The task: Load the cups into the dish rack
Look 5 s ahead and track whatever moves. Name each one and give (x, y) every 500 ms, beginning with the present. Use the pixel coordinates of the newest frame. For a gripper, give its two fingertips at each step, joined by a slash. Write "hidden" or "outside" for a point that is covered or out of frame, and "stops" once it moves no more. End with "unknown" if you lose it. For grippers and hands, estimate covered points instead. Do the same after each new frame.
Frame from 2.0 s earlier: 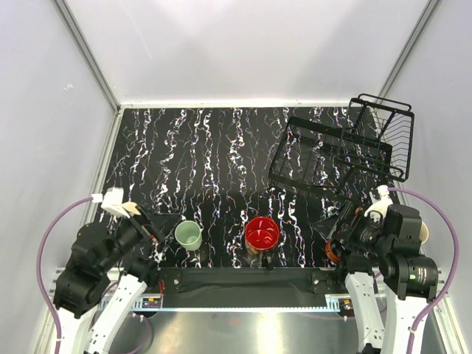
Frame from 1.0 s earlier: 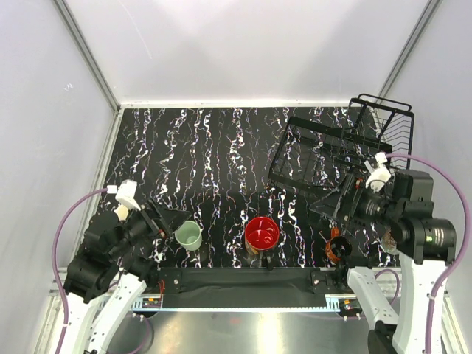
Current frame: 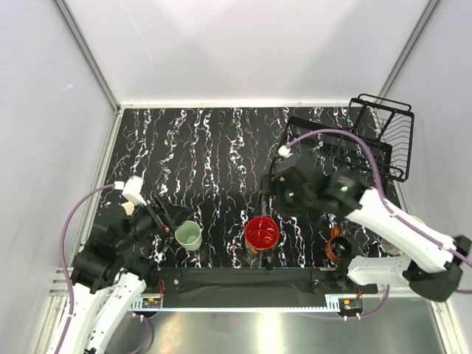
black skull mug with red interior: (262, 236) (262, 236) (262, 236) (262, 236) (264, 222) (266, 184) (260, 179) (256, 177) (256, 176) (261, 173) (266, 171)
robot's left gripper: (180, 212)/(193, 209) (172, 216)/(188, 212) (167, 219)/(184, 215) (171, 221)/(184, 217) (182, 215)/(196, 215) (204, 199)/(211, 203) (240, 210)/(240, 223) (256, 213)/(259, 228) (260, 203)/(263, 216) (265, 199)/(267, 205) (268, 194)/(268, 196)
robot's right gripper: (256, 213)/(279, 213) (237, 229)/(261, 229) (236, 231)/(254, 232) (242, 232)/(249, 233) (247, 225)/(248, 225) (260, 175)/(261, 175) (253, 168)/(254, 169) (257, 171)/(258, 171) (253, 171)/(254, 171) (263, 168)/(263, 168) (269, 165)/(269, 166)

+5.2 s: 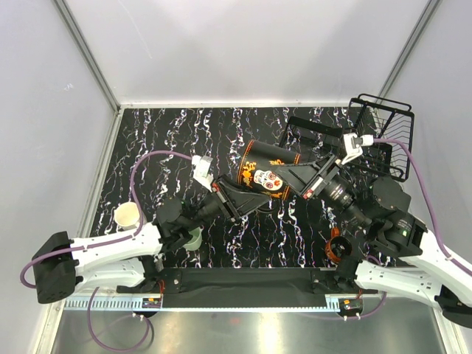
black skull mug with red interior: (268, 170) (265, 171) (259, 172) (245, 167) (253, 158) (281, 155) (297, 153) (311, 152) (315, 160) (323, 165) (330, 170)
robot's left gripper: (268, 193)/(269, 194) (264, 198)/(264, 200) (256, 195)/(257, 196) (236, 192)/(237, 193) (236, 175)/(239, 178) (262, 168)/(265, 171) (286, 163)/(289, 165) (295, 160)/(297, 162) (298, 167)/(301, 169) (305, 170)/(308, 172) (313, 175)/(315, 177)
robot's right gripper: (270, 166)/(270, 167) (272, 175)/(272, 175) (277, 184)/(278, 187) (278, 195)/(283, 199) (264, 225)/(268, 226) (272, 239)/(272, 239) (291, 242)/(291, 242) (297, 246)/(297, 246) stops

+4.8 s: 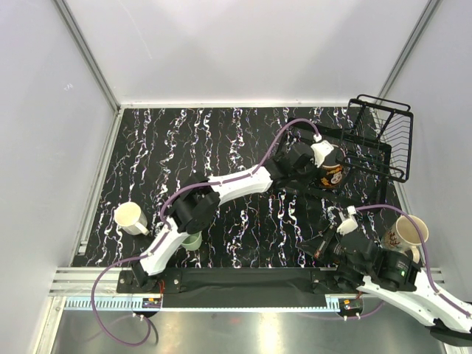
robot's left gripper: (312, 174)/(314, 176) (314, 180)/(317, 183) (314, 171)/(325, 183) (300, 166)/(314, 182) (262, 160)/(282, 170) (238, 170)/(259, 179) (221, 179)/(242, 188) (218, 182)/(238, 191) (218, 184)/(238, 194) (223, 190)/(242, 201) (229, 198)/(246, 211)
robot's right gripper: (299, 245)/(299, 245) (299, 245)/(299, 245) (297, 244)/(297, 244) (297, 238)/(297, 238) (325, 215)/(325, 215) (311, 194)/(311, 194) (330, 205)/(331, 205) (350, 204)/(352, 207) (371, 207)/(373, 213) (384, 206)/(386, 217) (404, 203)/(404, 219)

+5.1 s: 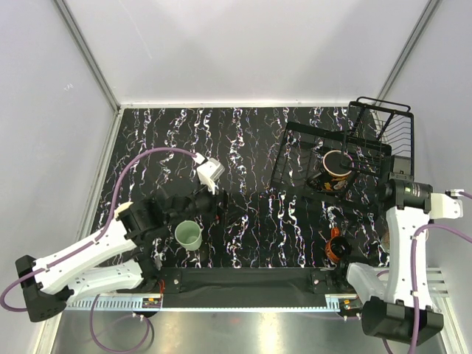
robot's right gripper: (406, 203)/(406, 221) (413, 221)/(413, 242) (414, 224)/(416, 242) (412, 218)/(414, 232) (408, 219)/(411, 233) (408, 220)/(410, 234) (414, 211)/(417, 231) (411, 209)/(416, 228) (405, 215)/(409, 231) (407, 221)/(407, 227) (408, 228)/(408, 229)

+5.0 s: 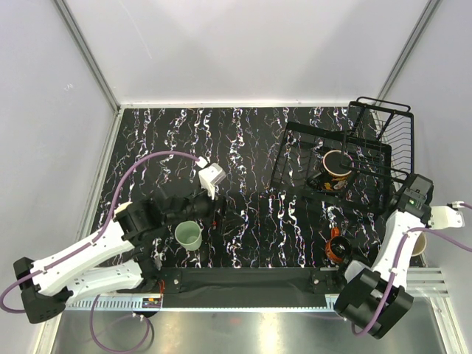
cream and teal seashell mug: (405, 243) (394, 239) (376, 232) (347, 216) (307, 197) (286, 145) (285, 124) (284, 126) (285, 127) (285, 127) (278, 134)
robot's left gripper: (229, 205)/(244, 220) (229, 205)/(244, 220) (232, 203)/(247, 218) (225, 195)/(240, 212) (213, 184)/(230, 201) (216, 169)/(232, 184) (252, 157)/(268, 177) (269, 140)/(283, 160) (286, 136)/(293, 147) (288, 140)/(290, 144) (277, 148)/(279, 151)
robot's right gripper: (408, 228)/(408, 230) (407, 223)/(407, 224) (383, 216)/(383, 218) (353, 201)/(353, 203) (313, 182)/(314, 183) (298, 128)/(298, 129) (304, 106)/(303, 108) (304, 109)/(303, 111) (303, 110)/(302, 112) (305, 109)/(304, 110) (298, 116)/(294, 133)

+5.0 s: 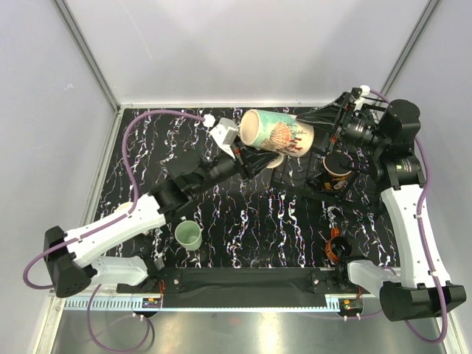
black skull mug with red interior: (336, 173) (336, 173) (336, 173) (336, 173) (339, 173) (346, 173) (356, 173) stops
cream and teal seashell mug: (277, 135) (263, 132) (290, 142) (307, 156) (314, 162) (320, 167) (327, 170) (328, 170) (326, 169) (324, 170) hidden
robot's left gripper: (274, 147)/(277, 151) (255, 145)/(258, 147) (277, 152)/(281, 155) (293, 165)/(296, 168) (298, 170)/(301, 172) (311, 178)/(314, 181) (311, 180)/(314, 183) (309, 178)/(317, 186) (302, 167)/(317, 180) (262, 167)/(281, 177) (203, 177)/(220, 181)
robot's right gripper: (297, 118)/(294, 135) (336, 122)/(344, 128) (355, 145)/(355, 145) (358, 146)/(358, 146) (360, 150)/(360, 150) (358, 152)/(358, 152) (358, 155)/(358, 155) (357, 155)/(357, 155) (354, 157)/(354, 157) (311, 170)/(311, 170) (291, 208)/(291, 208)

